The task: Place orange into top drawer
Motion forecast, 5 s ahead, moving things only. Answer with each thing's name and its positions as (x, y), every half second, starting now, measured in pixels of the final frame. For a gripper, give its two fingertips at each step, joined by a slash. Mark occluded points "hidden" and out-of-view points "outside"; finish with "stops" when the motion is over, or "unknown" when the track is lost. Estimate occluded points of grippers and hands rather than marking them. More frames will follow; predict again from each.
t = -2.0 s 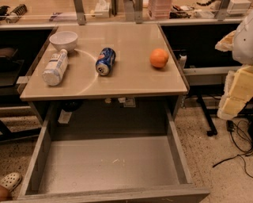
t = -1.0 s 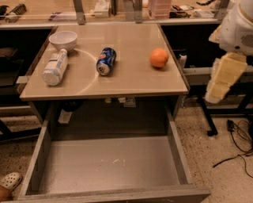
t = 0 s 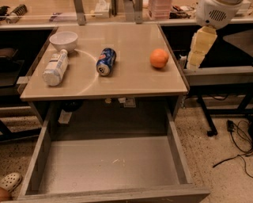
robot gripper with yellow fingers: (192, 68)/(193, 48) (188, 67)/(188, 48) (178, 61)/(179, 44) (169, 57)/(170, 43) (162, 59)/(164, 46) (158, 61)/(161, 48) (155, 63)/(157, 50) (152, 65)/(155, 52) (151, 67)/(154, 54) stops

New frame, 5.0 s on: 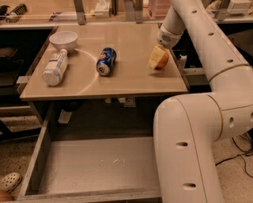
orange: (159, 58) (159, 58) (159, 58) (165, 54) (170, 54) (169, 54) (170, 54) (167, 66) (153, 86) (152, 86) (144, 102)
robot gripper with yellow fingers: (150, 68)/(153, 54) (152, 68)/(154, 59) (153, 68)/(154, 59) (158, 63)/(159, 54) (162, 63)/(164, 54) (160, 64)/(162, 54) (162, 65)/(163, 55) (159, 78)/(161, 66) (145, 98)/(148, 85) (144, 98)/(146, 85) (137, 114)/(139, 101)

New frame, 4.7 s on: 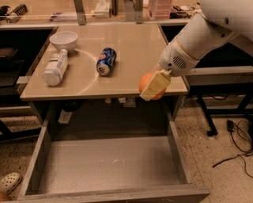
orange: (152, 86) (140, 111) (135, 124) (133, 132) (127, 140) (123, 144) (120, 148) (120, 151) (124, 150) (124, 154) (124, 155)
robot gripper with yellow fingers: (144, 98)/(147, 85) (133, 122)/(136, 109) (128, 135)/(131, 122) (127, 142)/(129, 129) (121, 150)/(123, 138) (116, 153)/(118, 141) (113, 157)/(116, 146) (113, 160)/(116, 149) (115, 158)/(118, 148) (115, 161)/(118, 151) (115, 162)/(118, 152)

